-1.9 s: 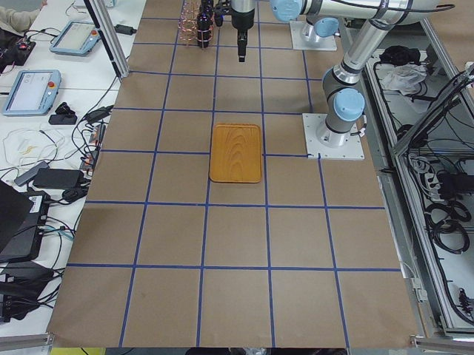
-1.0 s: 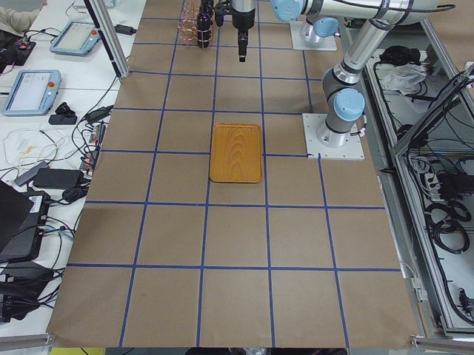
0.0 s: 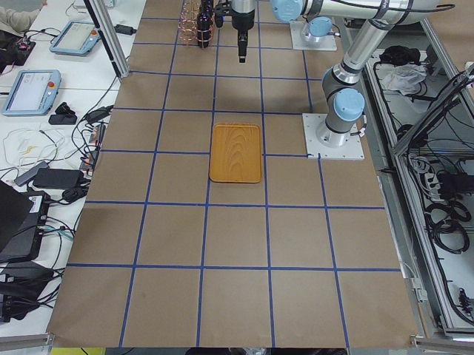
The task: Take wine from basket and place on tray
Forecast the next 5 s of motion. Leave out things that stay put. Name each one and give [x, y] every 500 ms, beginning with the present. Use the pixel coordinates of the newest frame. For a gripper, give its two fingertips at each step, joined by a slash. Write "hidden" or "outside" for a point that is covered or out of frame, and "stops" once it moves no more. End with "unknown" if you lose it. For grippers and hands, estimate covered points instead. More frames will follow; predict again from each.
dark wine bottle: [206, 14] [206, 9] [207, 5] hidden hidden hidden [250, 65] [251, 68] [251, 73] stops
left gripper: [242, 62]/[242, 55] [242, 62]/[242, 55] [242, 62]/[242, 55] [240, 66]/[240, 60] [237, 76]/[237, 69] [234, 86]/[235, 78] [236, 95]/[237, 87] [236, 97]/[237, 89] [235, 95]/[236, 88] [235, 87]/[236, 80] [236, 77]/[237, 70]

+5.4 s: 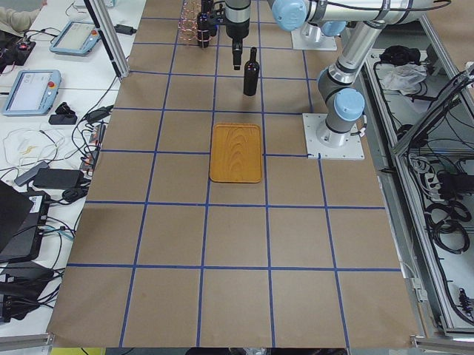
dark wine bottle: [251, 75] [251, 75] [251, 75] [251, 75] [251, 75] [251, 75] [251, 75] [246, 75] [241, 75] [236, 75] [236, 96]
left gripper: [237, 70]/[237, 63] [244, 56]/[245, 50] [251, 44]/[253, 38] [251, 47]/[255, 41] [251, 50]/[256, 45] [249, 54]/[255, 50] [250, 55]/[254, 52] [245, 54]/[249, 51] [241, 53]/[245, 50] [236, 52]/[240, 49] [234, 76]/[238, 72]

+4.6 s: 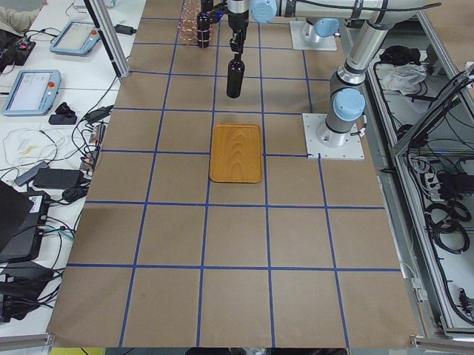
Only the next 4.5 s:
dark wine bottle: [236, 75] [236, 98] [236, 122] [236, 135] [237, 137] stops
left gripper: [236, 52]/[239, 49] [233, 78]/[238, 75] [231, 105]/[236, 101] [229, 120]/[235, 116] [228, 122]/[234, 119] [227, 123]/[233, 120] [229, 107]/[234, 103] [236, 73]/[238, 68] [240, 58]/[241, 51] [243, 57]/[243, 50]

